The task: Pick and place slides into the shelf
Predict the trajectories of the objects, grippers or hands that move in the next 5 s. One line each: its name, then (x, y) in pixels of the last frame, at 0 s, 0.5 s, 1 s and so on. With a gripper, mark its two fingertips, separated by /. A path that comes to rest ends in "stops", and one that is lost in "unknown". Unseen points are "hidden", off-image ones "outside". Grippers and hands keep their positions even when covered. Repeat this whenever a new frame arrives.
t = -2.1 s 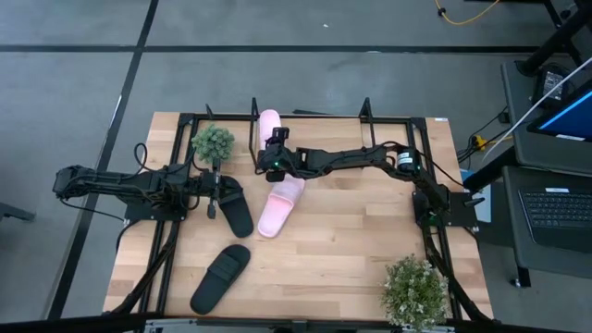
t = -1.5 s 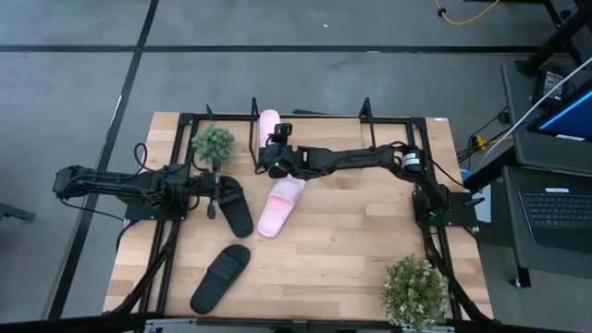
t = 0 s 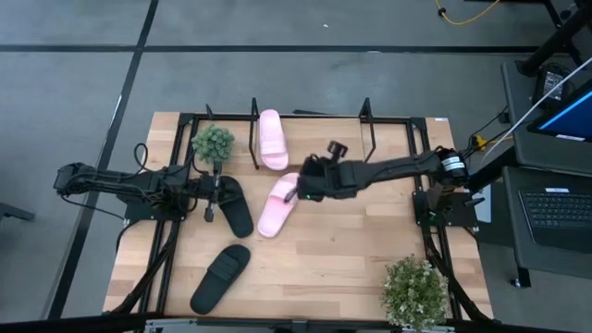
robot's left gripper: (243, 194)/(243, 194) (244, 199)/(244, 199) (258, 202)/(258, 202) (270, 203)/(270, 203) (277, 198)/(277, 198) (275, 194)/(275, 198) (275, 192)/(275, 199) (275, 192)/(274, 199) (275, 188)/(275, 194) (275, 191)/(275, 192) (283, 199)/(283, 199)
robot's right gripper: (317, 162)/(317, 162) (327, 185)/(327, 185) (328, 186)/(328, 186) (329, 189)/(329, 189) (328, 189)/(328, 189) (326, 197)/(326, 197) (322, 209)/(322, 209) (335, 206)/(335, 206) stops

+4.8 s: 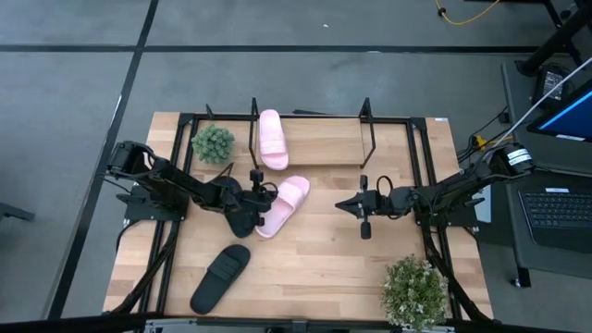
pink slide sandal: (283, 206) (290, 221) (290, 230) (290, 236) (290, 240) (290, 241) (289, 242) (289, 241) (291, 236) (293, 230) (297, 210)
robot's left gripper: (278, 194)/(278, 194) (288, 206)/(288, 206) (290, 215)/(290, 215) (290, 219)/(290, 219) (291, 225)/(291, 225) (291, 225)/(291, 225) (290, 226)/(290, 226) (291, 226)/(291, 226) (291, 224)/(290, 226) (293, 209)/(293, 216) (286, 216)/(285, 223)
robot's right gripper: (335, 206)/(335, 206) (335, 212)/(335, 212) (327, 207)/(327, 206) (327, 215)/(326, 210) (328, 226)/(326, 219) (320, 231)/(318, 225) (310, 239)/(307, 233) (308, 239)/(306, 235) (307, 236)/(307, 235) (308, 222)/(308, 222) (315, 206)/(315, 205)

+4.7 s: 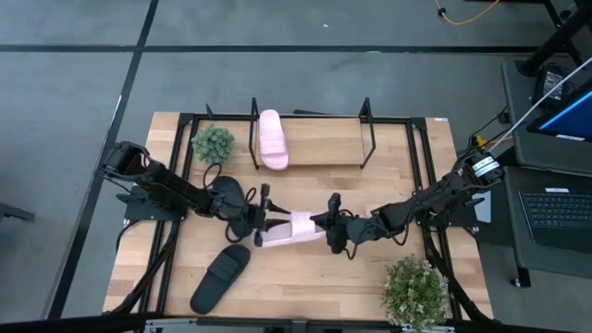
pink slide sandal: (293, 228) (304, 194) (320, 154) (315, 139) (308, 128) (308, 132) (311, 130) (313, 131) (308, 136) (302, 139) (299, 141)
robot's left gripper: (291, 215)/(290, 221) (281, 217)/(281, 223) (276, 217)/(276, 218) (273, 217)/(273, 217) stops
robot's right gripper: (310, 219)/(310, 218) (323, 191)/(323, 191) (338, 162)/(338, 162) (331, 139)/(331, 139) (316, 136)/(316, 135) (313, 137)/(313, 137) (320, 132)/(320, 132) (322, 131)/(322, 131) (316, 136)/(316, 136) (309, 142)/(309, 142) (304, 148)/(304, 148)

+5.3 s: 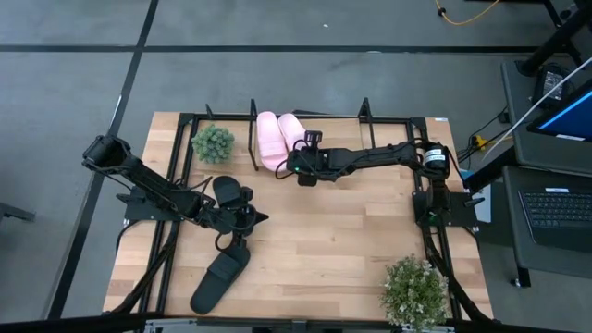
robot's right gripper: (301, 152)/(302, 152) (301, 153)/(301, 152) (297, 159)/(297, 158) (296, 163)/(297, 154) (292, 162)/(294, 152) (289, 160)/(291, 149) (287, 163)/(289, 152) (284, 163)/(286, 152) (289, 152)/(289, 151) (309, 166)/(309, 166) (323, 190)/(323, 190)

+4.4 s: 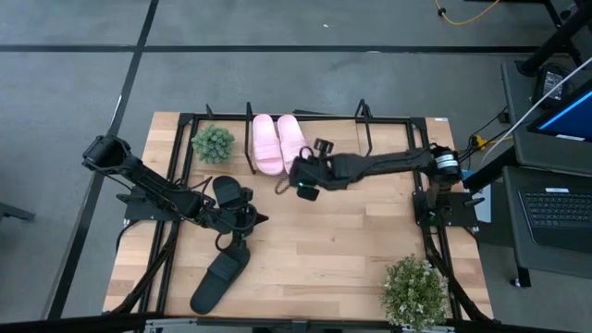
robot's left gripper: (269, 218)/(269, 218) (269, 220)/(269, 220) (271, 220)/(271, 220) (273, 220)/(273, 220) (273, 221)/(273, 221) (259, 241)/(259, 241) (236, 250)/(236, 250) (222, 271)/(222, 271) (219, 280)/(219, 280) (214, 279)/(214, 279) (216, 276)/(216, 276)
robot's right gripper: (306, 163)/(306, 163) (321, 182)/(321, 182) (328, 207)/(328, 207) (333, 220)/(333, 220) (343, 217)/(343, 216) stops

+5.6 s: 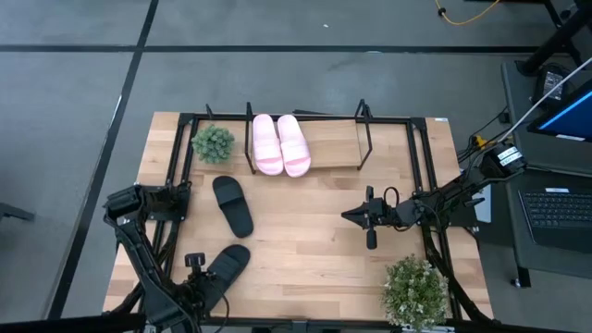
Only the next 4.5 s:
black slide sandal: (220, 278) (220, 278) (220, 278) (220, 278) (220, 278) (222, 278) (226, 278) (236, 278) (261, 243) (289, 196)
robot's left gripper: (213, 278)/(213, 278) (213, 276)/(213, 280) (216, 268)/(216, 276) (213, 265)/(214, 274) (213, 260)/(213, 268) (216, 260)/(217, 268) (221, 265)/(221, 266) (233, 263)/(233, 263) (255, 224)/(255, 224) (283, 176)/(283, 176)

